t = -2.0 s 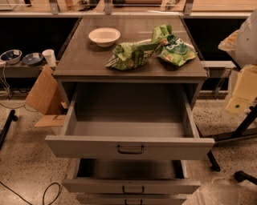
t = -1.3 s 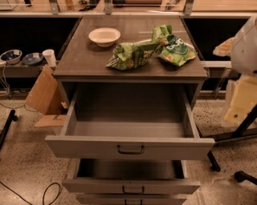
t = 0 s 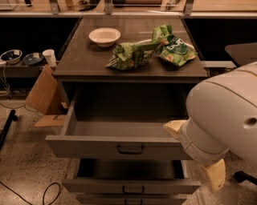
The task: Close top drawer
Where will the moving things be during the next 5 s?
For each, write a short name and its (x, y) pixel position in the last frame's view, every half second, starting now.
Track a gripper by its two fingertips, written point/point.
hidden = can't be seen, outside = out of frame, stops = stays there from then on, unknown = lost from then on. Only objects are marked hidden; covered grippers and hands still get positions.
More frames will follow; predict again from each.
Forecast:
robot gripper with yellow fingers: (163, 126)/(215, 190) (162, 128)/(214, 190) (159, 132)/(212, 191) (154, 142)/(198, 194) (150, 149)/(185, 196) (142, 161)/(166, 199) (135, 172)/(148, 199) (131, 173)/(140, 189) (129, 167)/(133, 173) (130, 158)/(131, 163) (131, 155)/(132, 159)

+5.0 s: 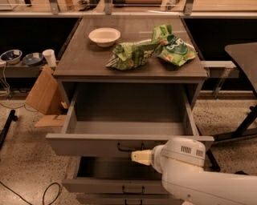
grey drawer with black handle: (130, 119) (130, 118) (130, 117) (130, 117) (130, 116) (130, 114) stops
robot gripper with yellow fingers: (131, 155)/(132, 159) (130, 151)/(131, 156) (126, 146)/(127, 151) (122, 144)/(122, 149) (121, 140)/(121, 145) (121, 135)/(121, 140) (120, 131)/(120, 135) (124, 137)/(125, 142) (125, 139)/(126, 144) (125, 138)/(126, 143) (124, 131)/(125, 136)

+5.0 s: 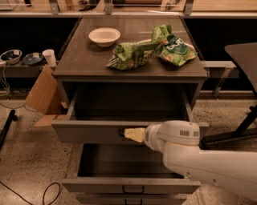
grey drawer with black handle: (130, 112) (130, 110) (130, 107) (130, 104) (130, 104) (130, 105) (130, 106) (130, 103) (130, 102) (130, 100) (130, 99)
robot gripper with yellow fingers: (124, 131)/(125, 136) (123, 128)/(123, 133) (122, 122)/(123, 127) (120, 112)/(121, 117) (122, 113)/(122, 117) (124, 115)/(124, 120) (121, 112)/(121, 117) (119, 113)/(119, 118) (117, 111)/(117, 115) (114, 105)/(114, 109) (111, 100)/(111, 104)

